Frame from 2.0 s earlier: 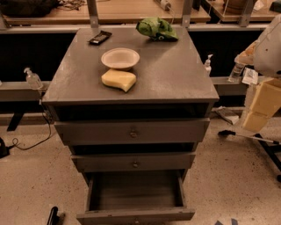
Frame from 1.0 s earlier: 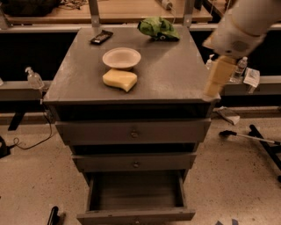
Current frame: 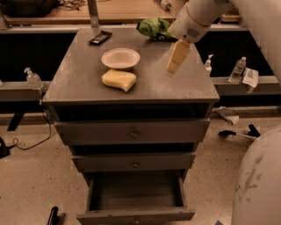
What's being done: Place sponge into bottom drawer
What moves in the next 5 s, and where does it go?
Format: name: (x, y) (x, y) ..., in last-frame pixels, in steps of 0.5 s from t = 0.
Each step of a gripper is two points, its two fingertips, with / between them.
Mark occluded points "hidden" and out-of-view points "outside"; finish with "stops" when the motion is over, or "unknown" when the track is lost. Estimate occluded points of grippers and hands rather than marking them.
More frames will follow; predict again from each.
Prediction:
robot gripper with yellow fingers: (169, 75)/(168, 31) (153, 76)/(158, 33) (137, 78)/(148, 36) (119, 84)/(136, 47) (114, 91)/(135, 58) (114, 94)/(139, 64) (116, 92)/(142, 63) (114, 89)/(137, 63) (112, 83)/(128, 66) (114, 81)/(124, 70) (115, 81)/(123, 71)

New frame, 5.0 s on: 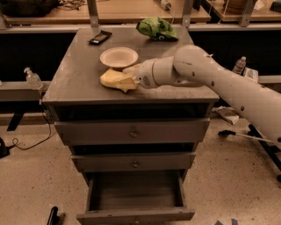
yellow sponge: (118, 80) (126, 76) (134, 74) (139, 79) (140, 93) (141, 107) (141, 118) (142, 134) (142, 144) (141, 150) (140, 163)
white paper bowl: (119, 58) (120, 60) (122, 64) (123, 68) (124, 71) stops
robot gripper with yellow fingers: (115, 81)/(123, 71) (124, 78)/(130, 67) (133, 78)/(139, 65) (139, 84)/(143, 70) (140, 97)/(143, 84) (141, 110)/(143, 97) (141, 122)/(143, 107) (142, 140)/(144, 123) (143, 151)/(144, 134) (142, 157)/(143, 140) (141, 170)/(142, 154)

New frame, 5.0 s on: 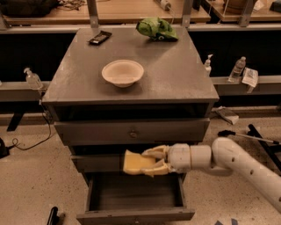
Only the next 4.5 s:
yellow sponge: (140, 163) (140, 185) (141, 193) (141, 192) (141, 192) (141, 191) (143, 191) (146, 189) (148, 189) (149, 191)
robot gripper with yellow fingers: (141, 170)/(142, 154) (143, 192)/(144, 178) (143, 199)/(144, 185) (142, 198)/(143, 185) (142, 197)/(143, 185) (141, 196)/(143, 185) (143, 196)/(145, 185) (146, 195)/(149, 184) (147, 194)/(151, 184) (145, 196)/(155, 180)

